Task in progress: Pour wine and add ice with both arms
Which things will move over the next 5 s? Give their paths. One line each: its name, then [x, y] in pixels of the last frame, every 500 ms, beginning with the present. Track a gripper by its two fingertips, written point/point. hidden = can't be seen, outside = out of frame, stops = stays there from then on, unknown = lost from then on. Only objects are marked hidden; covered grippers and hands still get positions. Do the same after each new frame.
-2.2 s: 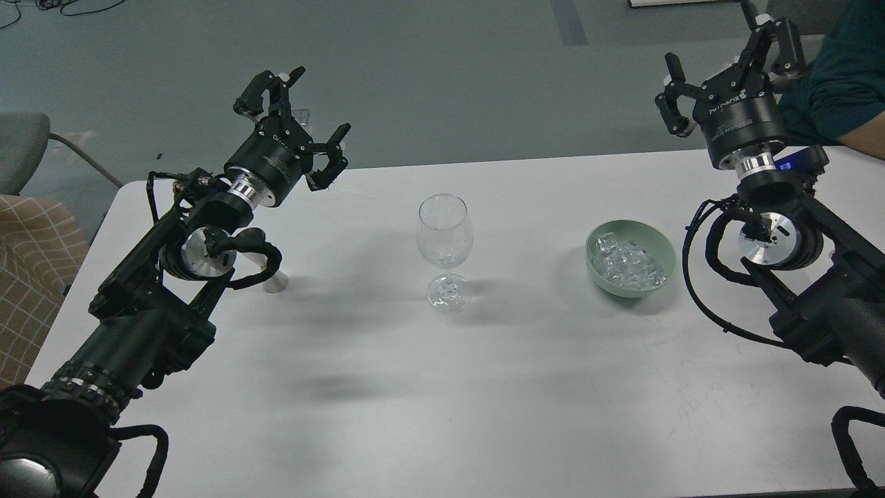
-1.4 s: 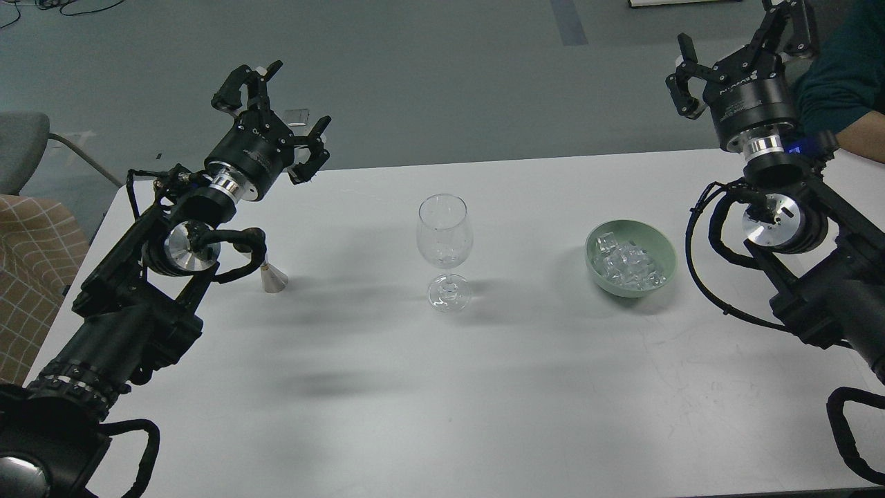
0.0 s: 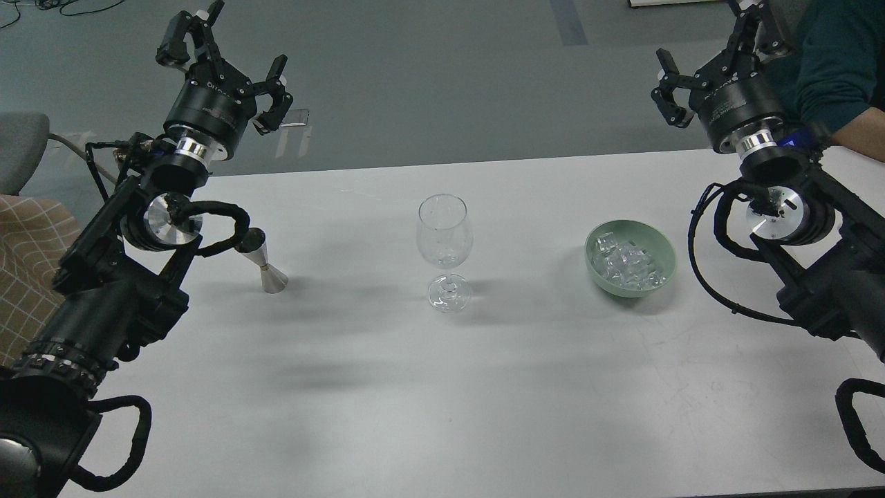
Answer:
robot's left gripper: [219, 6]/[278, 56] [221, 12]/[282, 62] [241, 23]/[298, 73] [153, 71]/[222, 120] [141, 202]/[210, 235] [200, 265]/[263, 287] [200, 266]/[260, 282] [206, 254]/[264, 272] [208, 250]/[265, 268] [210, 249]/[267, 267] [223, 249]/[279, 270]
robot's right gripper: outside/[664, 53] [713, 10]/[655, 65] [712, 14]/[654, 69] [711, 16]/[654, 70] [709, 18]/[652, 71] [711, 24]/[655, 77] [717, 30]/[661, 83] [720, 32]/[664, 84] stops

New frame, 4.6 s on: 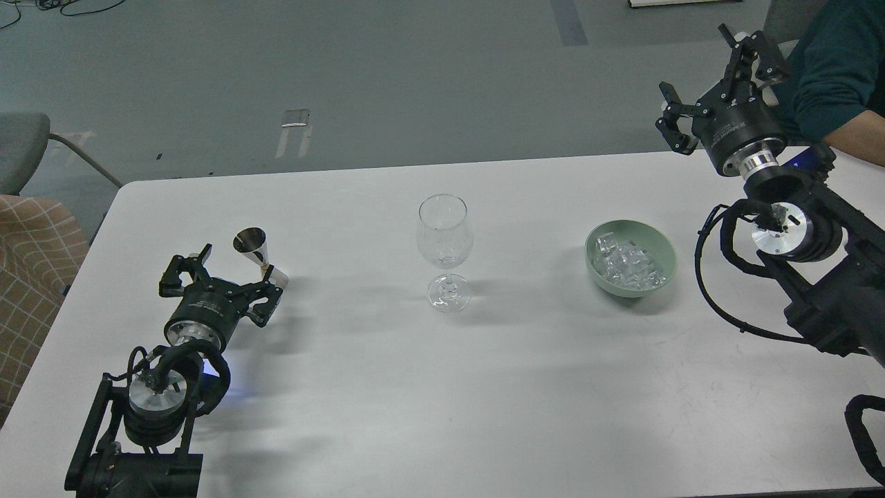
steel jigger: [260, 260] [260, 260] [260, 260] [260, 260] [259, 258] [257, 251] [253, 236] [246, 210] [276, 182] [316, 170] [340, 169]
robot's left gripper: [211, 248]/[268, 267] [227, 249]/[282, 271] [228, 241]/[283, 263] [230, 234]/[282, 254] [250, 232]/[278, 244] [260, 230]/[275, 237] [260, 225]/[262, 226] [253, 202]/[253, 202] [278, 170]/[278, 170] [321, 161]/[321, 161] [354, 167]/[354, 167]
robot's right gripper: [722, 33]/[666, 86] [724, 35]/[668, 88] [724, 41]/[670, 93] [725, 41]/[670, 93] [724, 41]/[670, 93] [725, 41]/[670, 93] [724, 45]/[669, 97] [726, 45]/[671, 96] [725, 48]/[671, 99] [727, 54]/[673, 106] [725, 59]/[671, 110]

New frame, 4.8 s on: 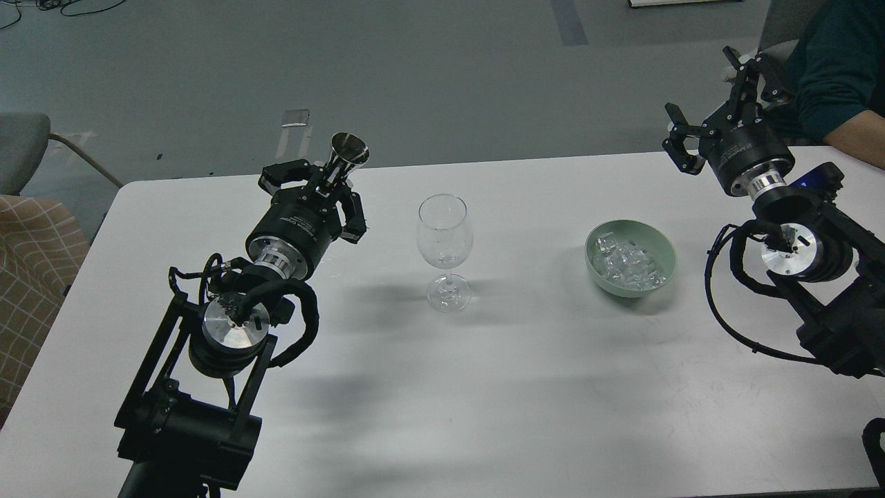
steel jigger: [335, 167] [349, 171] [363, 174] [376, 181] [381, 186] [386, 190] [385, 190] [382, 191] [379, 191] [384, 195] [389, 180]
robot's left gripper: [343, 162]/[343, 162] [361, 168]/[361, 168] [368, 167]/[368, 167] [379, 171]/[379, 171] [382, 174]/[382, 174] stops
robot's right gripper: [727, 56]/[672, 107] [728, 62]/[675, 113] [728, 63]/[675, 114] [729, 66]/[675, 117] [729, 67]/[675, 117] [729, 67]/[675, 117] [729, 68]/[675, 118] [729, 68]/[675, 118] [728, 73]/[675, 122] stops

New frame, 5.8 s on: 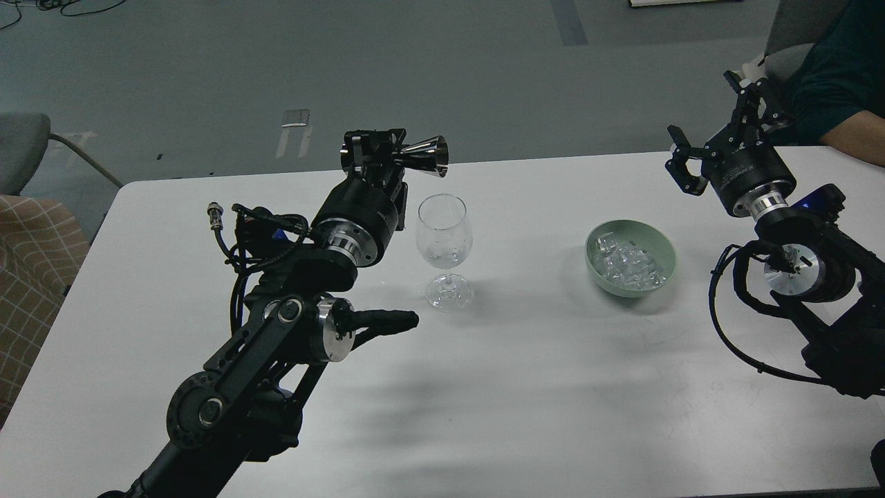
steel jigger: [397, 156] [311, 139] [227, 189] [215, 239] [221, 268] [223, 283] [224, 292] stops
robot's left gripper: [401, 139]/[401, 139] [305, 109]/[306, 110] [220, 185]/[227, 187] [215, 231]/[231, 234] [215, 249]/[240, 255] [208, 254]/[249, 264] [197, 257]/[257, 271] [194, 276]/[254, 289] [178, 285]/[242, 300] [66, 264]/[141, 287] [27, 69]/[101, 128]
robot's right gripper: [727, 80]/[675, 129] [727, 80]/[674, 129] [724, 81]/[672, 130] [718, 82]/[667, 131] [718, 87]/[667, 136] [717, 89]/[667, 138] [717, 90]/[667, 139] [718, 91]/[668, 139] [721, 88]/[670, 137] [733, 74]/[680, 126] [733, 57]/[709, 114]

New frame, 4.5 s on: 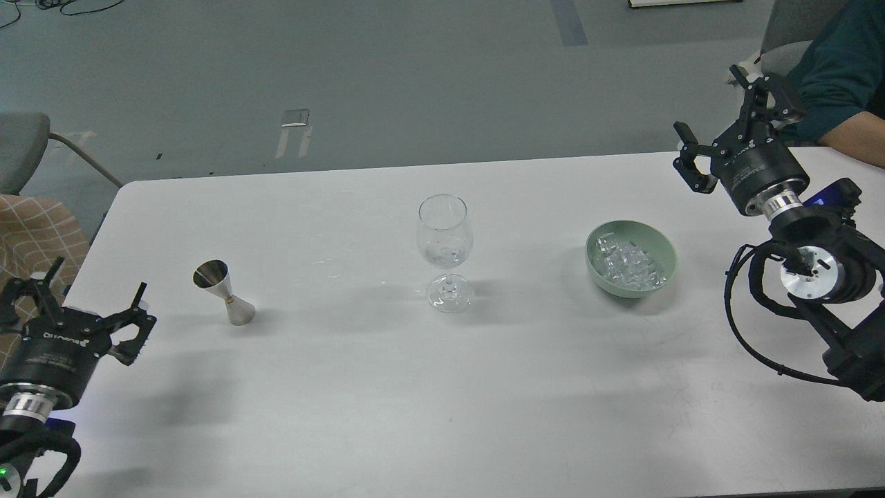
clear ice cube: [629, 256] [629, 256] [629, 256] [629, 256] [629, 256] [629, 256] [629, 256] [629, 253] [625, 251] [622, 251] [638, 211]
robot's left gripper: [61, 261]/[137, 284] [31, 64]/[104, 124] outside/[196, 55] [194, 6]/[238, 74] [203, 10]/[247, 77] stops
robot's right gripper: [735, 73]/[682, 125] [732, 58]/[710, 115] [685, 156]/[724, 160] [660, 241]/[704, 222] [642, 252]/[667, 242] [627, 258]/[652, 249] [622, 258]/[647, 249] [616, 263]/[641, 255] [612, 260]/[636, 252] [605, 262]/[617, 258] [624, 226]/[630, 224]

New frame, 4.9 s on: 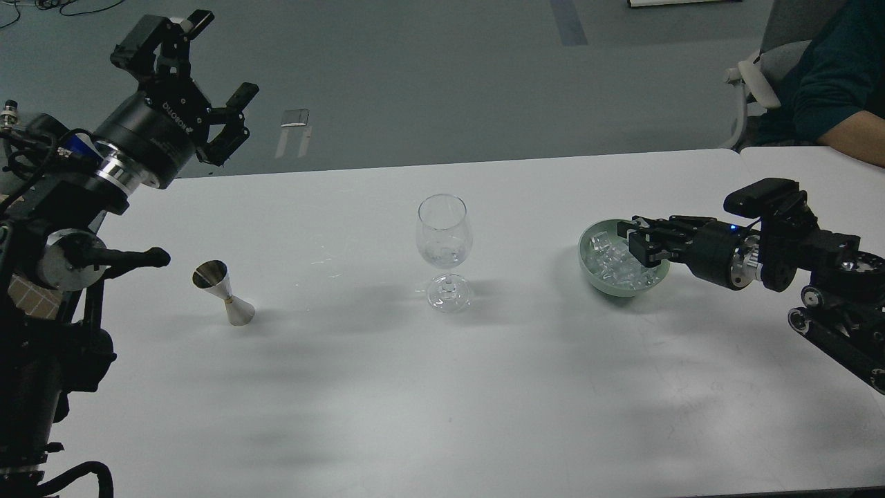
clear ice cube: [639, 224] [626, 100] [561, 128] [496, 156] [456, 180] [443, 195] [432, 200] [440, 236] [442, 251] stops
robot's left gripper: [207, 16]/[250, 82] [205, 12]/[248, 79] [208, 16]/[250, 83] [203, 19]/[245, 86] [204, 22]/[245, 89] [202, 21]/[243, 88] [198, 19]/[240, 86] [195, 18]/[237, 85] [189, 16]/[232, 83] [182, 10]/[228, 77] outside/[213, 26]
robot's right gripper: [619, 236]/[625, 234] [600, 110]/[606, 105] [481, 103]/[487, 95] [441, 164]/[447, 157] [456, 205]/[462, 197] [438, 216]/[444, 208] [425, 219]/[434, 206] [427, 221]/[440, 203] [422, 202]/[445, 173] outside outside

